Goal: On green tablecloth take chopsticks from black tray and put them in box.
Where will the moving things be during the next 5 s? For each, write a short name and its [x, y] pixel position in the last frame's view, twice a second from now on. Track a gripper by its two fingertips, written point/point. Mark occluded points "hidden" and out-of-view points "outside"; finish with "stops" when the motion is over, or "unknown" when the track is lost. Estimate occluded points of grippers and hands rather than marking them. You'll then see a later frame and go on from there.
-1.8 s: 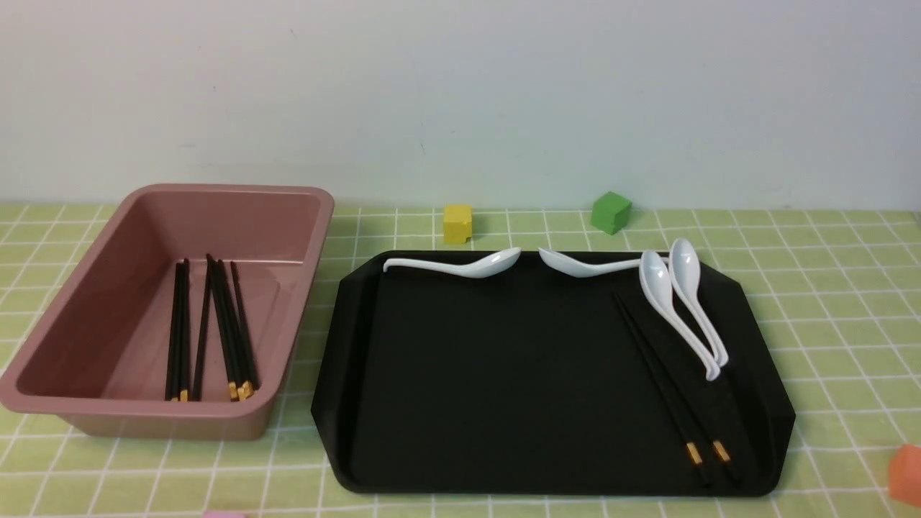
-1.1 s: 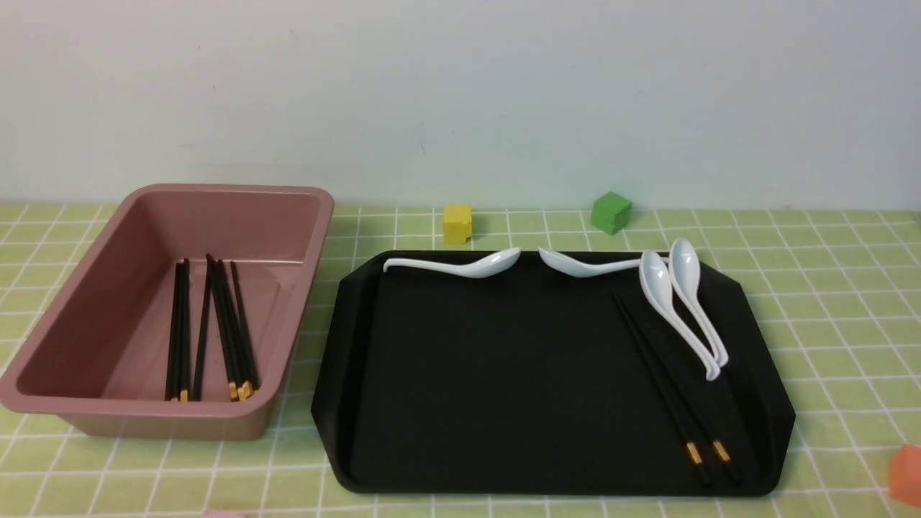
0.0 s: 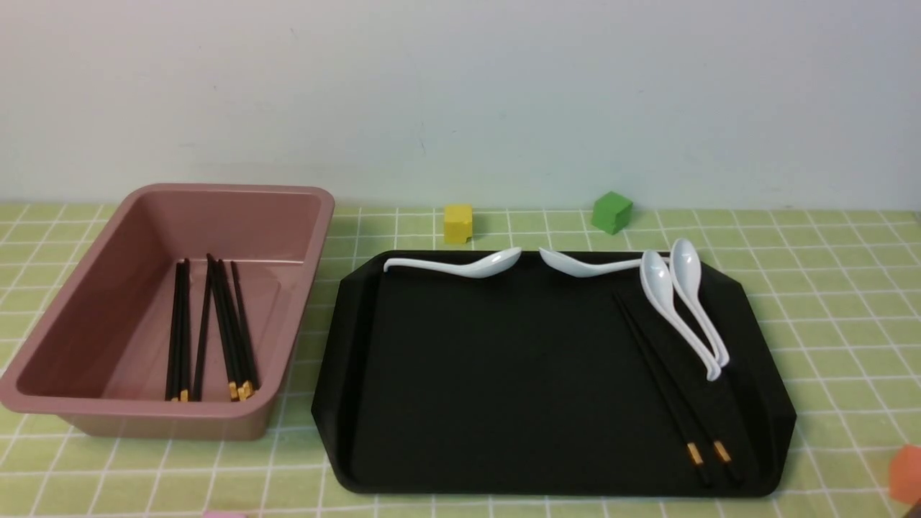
black chopstick with gold band: [661, 390] [661, 390] [661, 390] [661, 390] [664, 390] [467, 335] [220, 266] [168, 310] [180, 335] stops
black chopstick with gold band: [678, 388] [678, 388] [678, 388] [678, 388] [673, 390] [475, 336] [228, 268] [190, 308] [230, 333] [240, 334] [240, 334]
robot's right gripper: [919, 516]/outside [913, 502]/[914, 502] [704, 436]/[745, 433] [666, 443]/[719, 433] [692, 448]/[707, 445] [681, 383]/[698, 381] [230, 299]/[249, 295] [191, 351]/[220, 342] [266, 248]/[268, 247] outside [847, 379]/[848, 378]

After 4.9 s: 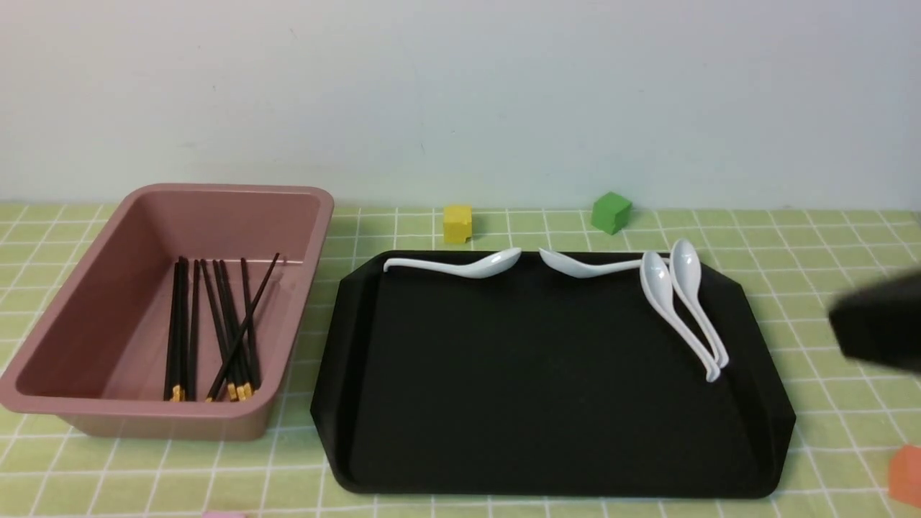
robot's right gripper: [830, 321]/[831, 320] [770, 491]/[772, 489] [770, 492]/[771, 489] [823, 411]/[826, 407] outside outside outside stops

